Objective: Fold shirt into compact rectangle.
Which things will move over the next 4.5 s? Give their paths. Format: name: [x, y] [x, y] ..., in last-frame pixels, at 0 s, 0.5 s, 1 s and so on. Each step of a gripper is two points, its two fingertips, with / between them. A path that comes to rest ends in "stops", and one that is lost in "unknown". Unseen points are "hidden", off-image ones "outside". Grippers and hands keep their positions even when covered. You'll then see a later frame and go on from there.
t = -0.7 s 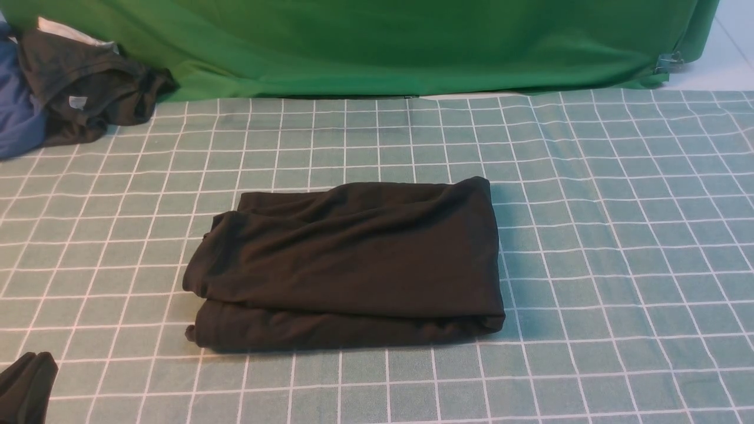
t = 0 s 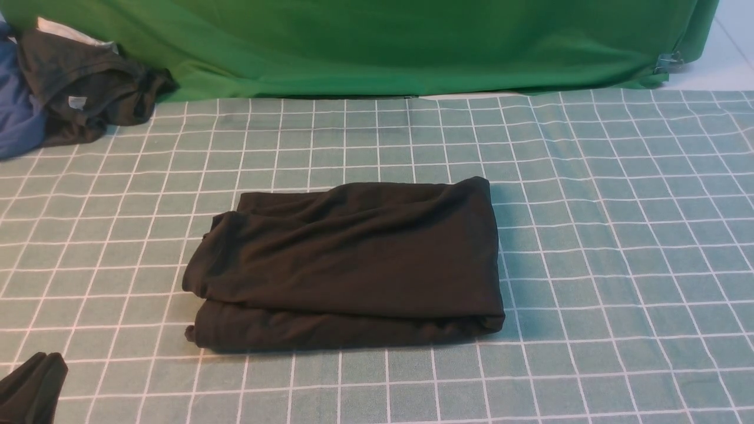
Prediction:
robot's left gripper: [43, 370]/[45, 370] [50, 370]/[52, 370] [48, 369]/[50, 369] [38, 359]/[40, 359] [38, 359]/[40, 359] [39, 359]/[41, 359] [39, 359]/[41, 359] [39, 359]/[41, 359] [28, 358]/[30, 358] [28, 358]/[30, 358]

